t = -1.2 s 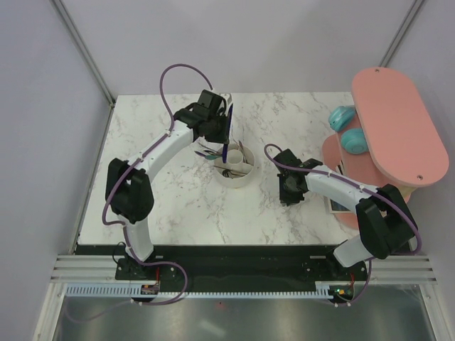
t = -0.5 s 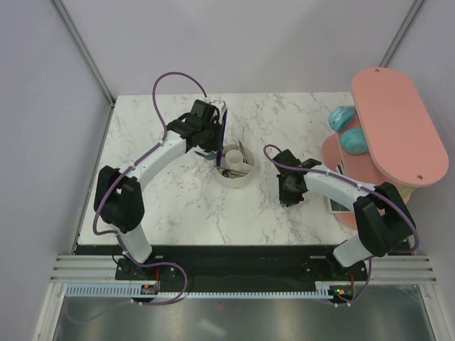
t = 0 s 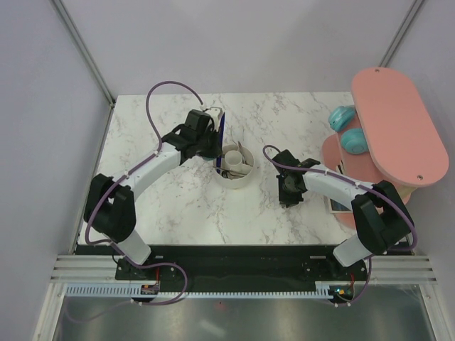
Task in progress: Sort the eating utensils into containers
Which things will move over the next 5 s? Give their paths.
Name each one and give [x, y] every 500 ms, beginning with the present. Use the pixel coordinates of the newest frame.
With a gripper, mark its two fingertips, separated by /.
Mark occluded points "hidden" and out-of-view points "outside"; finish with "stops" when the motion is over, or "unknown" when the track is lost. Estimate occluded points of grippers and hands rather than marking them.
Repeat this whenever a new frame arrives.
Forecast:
shiny blue knife: [220, 141] [220, 143] [221, 146] [221, 153] stops
robot's left gripper: [220, 152]/[220, 152] [220, 154]/[220, 154] [219, 155]/[222, 156] [218, 154]/[222, 156] [218, 140]/[224, 142] [204, 123]/[213, 124] [185, 149]/[194, 148] [174, 167]/[184, 163] [178, 180]/[186, 176] [176, 175]/[184, 170] [176, 173]/[184, 168]
robot's right gripper: [283, 206]/[286, 206] [283, 206]/[286, 206] [283, 206]/[286, 206] [283, 207]/[286, 207] [282, 206]/[286, 206] [280, 206]/[288, 206] [275, 190]/[286, 190] [282, 155]/[293, 155] [286, 151]/[296, 152] [291, 149]/[301, 150] [292, 149]/[303, 151]

